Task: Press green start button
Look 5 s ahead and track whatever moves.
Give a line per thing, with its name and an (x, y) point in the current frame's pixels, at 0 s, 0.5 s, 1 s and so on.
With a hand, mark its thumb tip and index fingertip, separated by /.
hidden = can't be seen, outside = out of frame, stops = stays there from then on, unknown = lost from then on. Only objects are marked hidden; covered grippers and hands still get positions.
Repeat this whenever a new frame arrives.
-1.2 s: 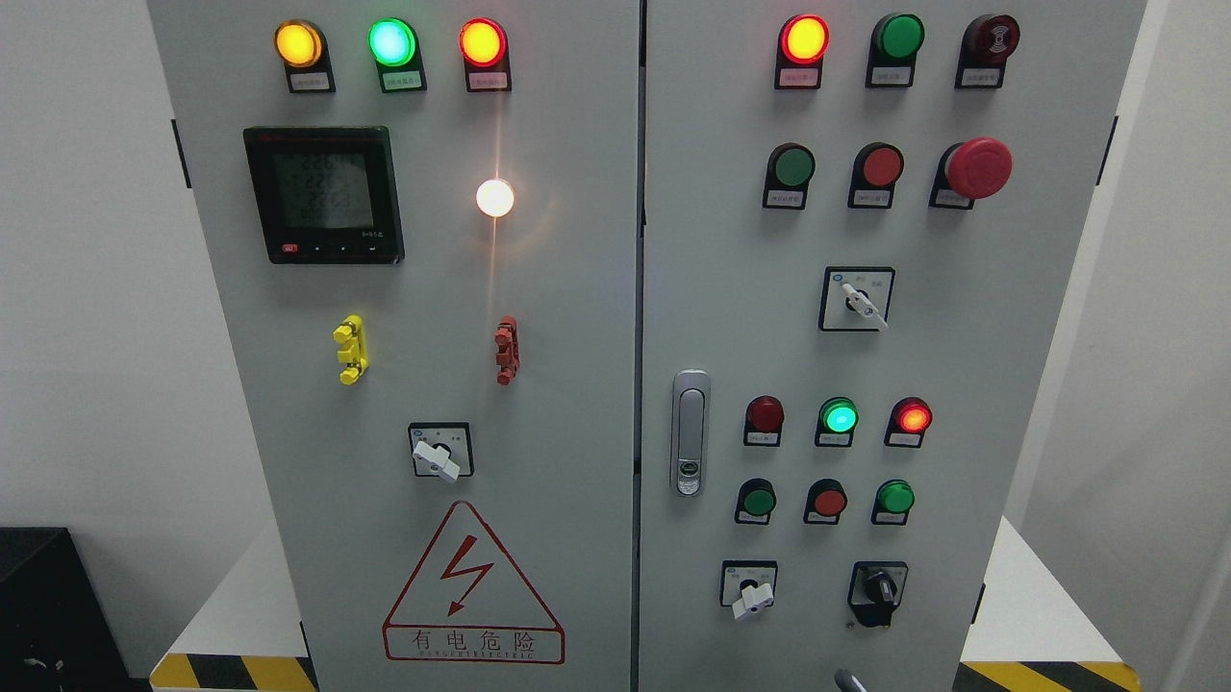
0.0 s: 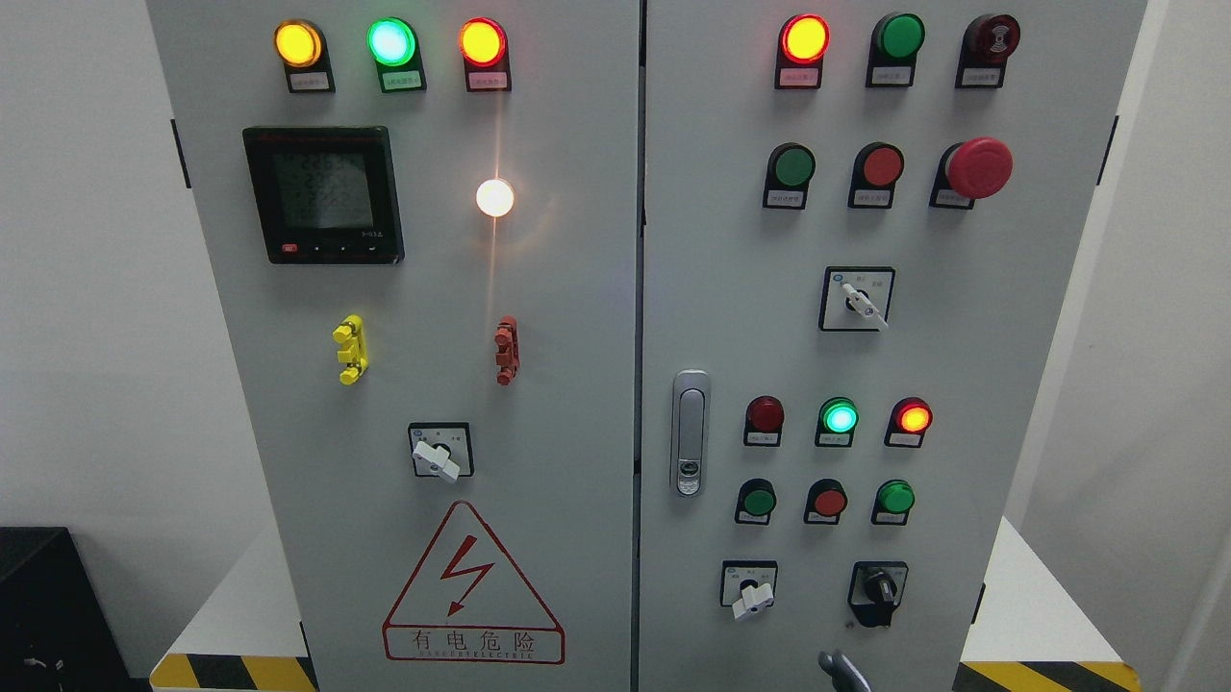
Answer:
right robot hand: (767, 690)/(823, 657) (754, 690)/(833, 625) (742, 690)/(814, 594) (733, 680)/(799, 558) (733, 652)/(793, 534) (729, 627)/(781, 517) (723, 611)/(769, 506) (718, 607)/(765, 501) (714, 604)/(762, 498) (711, 609)/(756, 505) (717, 634)/(768, 527)

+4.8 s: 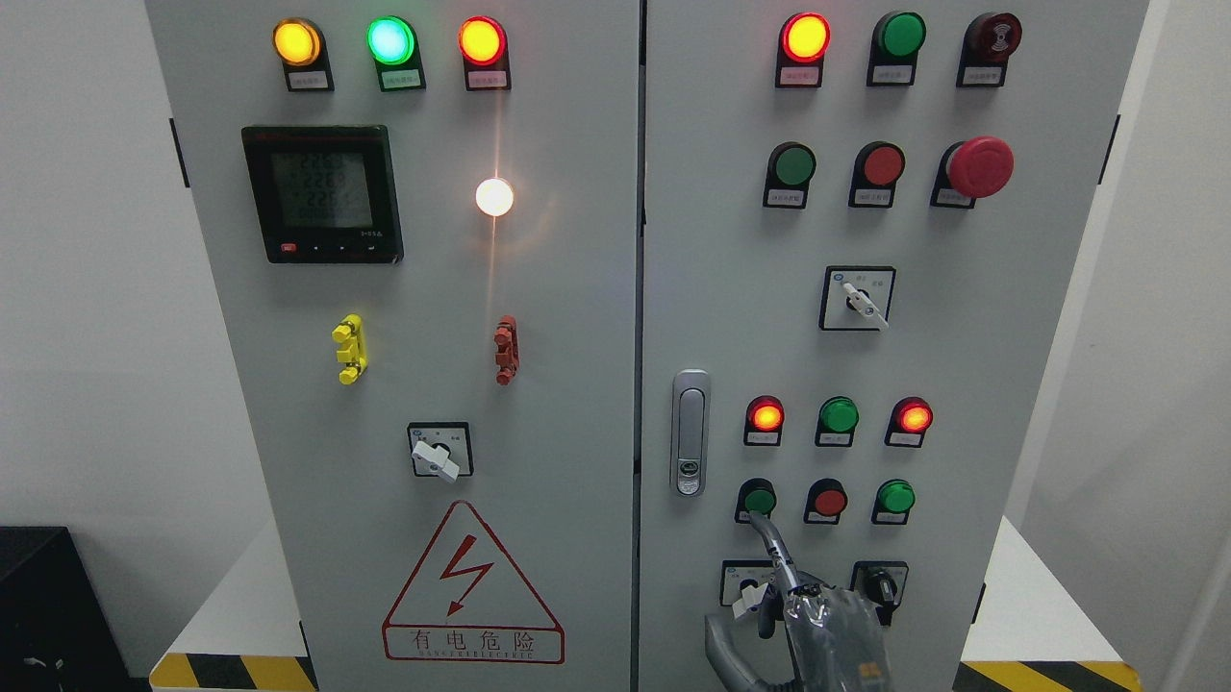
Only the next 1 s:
right robot hand: (712, 617)/(754, 515) (725, 659)/(789, 544) (759, 687)/(824, 562)

